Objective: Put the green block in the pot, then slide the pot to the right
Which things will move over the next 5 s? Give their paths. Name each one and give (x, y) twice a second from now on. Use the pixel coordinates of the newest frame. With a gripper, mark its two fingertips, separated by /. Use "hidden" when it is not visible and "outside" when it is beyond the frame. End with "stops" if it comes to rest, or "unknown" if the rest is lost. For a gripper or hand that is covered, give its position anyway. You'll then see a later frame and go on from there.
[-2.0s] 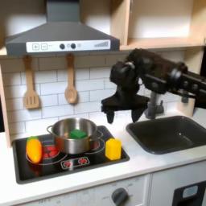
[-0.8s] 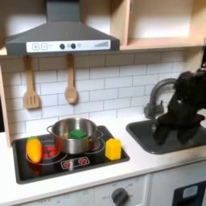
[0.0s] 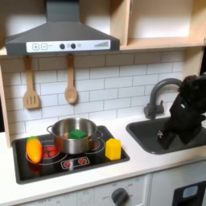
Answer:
gripper: (163, 144)/(180, 138) (165, 140)/(183, 136) (168, 142)/(187, 138) (166, 144)/(185, 141) (158, 146)/(178, 143) (157, 146)/(177, 143) (152, 145)/(171, 143) (133, 138)/(151, 135) (116, 128)/(134, 126) (95, 129)/(113, 125) (79, 133)/(97, 129)

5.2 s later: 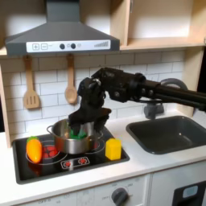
steel pot: (75, 136) (75, 136) (75, 136) (75, 136) (76, 136) (78, 136) (82, 136) (89, 136) (95, 136) (98, 136) (98, 136)
green block: (78, 135) (78, 135) (78, 135) (78, 135) (79, 135) (82, 136) (86, 136) (93, 137) (99, 137) (103, 136) (103, 136)
yellow hexagonal block: (113, 149) (113, 149) (113, 149) (113, 149) (113, 149) (113, 149) (113, 149) (117, 150) (121, 151) stops
gripper: (75, 132)/(93, 128) (73, 130)/(90, 127) (69, 132)/(86, 128) (62, 133)/(78, 129) (62, 132)/(78, 128) (73, 136)/(89, 132) (78, 136)/(94, 131) (86, 137)/(101, 132) (94, 137)/(109, 133) (97, 131)/(112, 128) (97, 131)/(112, 128)

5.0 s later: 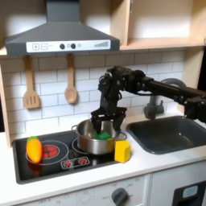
gripper: (97, 131)/(112, 128) (98, 135)/(113, 131) (100, 131)/(115, 128) (100, 131)/(115, 128) (100, 131)/(115, 128) (100, 131)/(115, 128) (98, 120)/(114, 117) (111, 122)/(128, 119) (136, 138)/(155, 136) (140, 140)/(159, 138) (140, 140)/(159, 138)

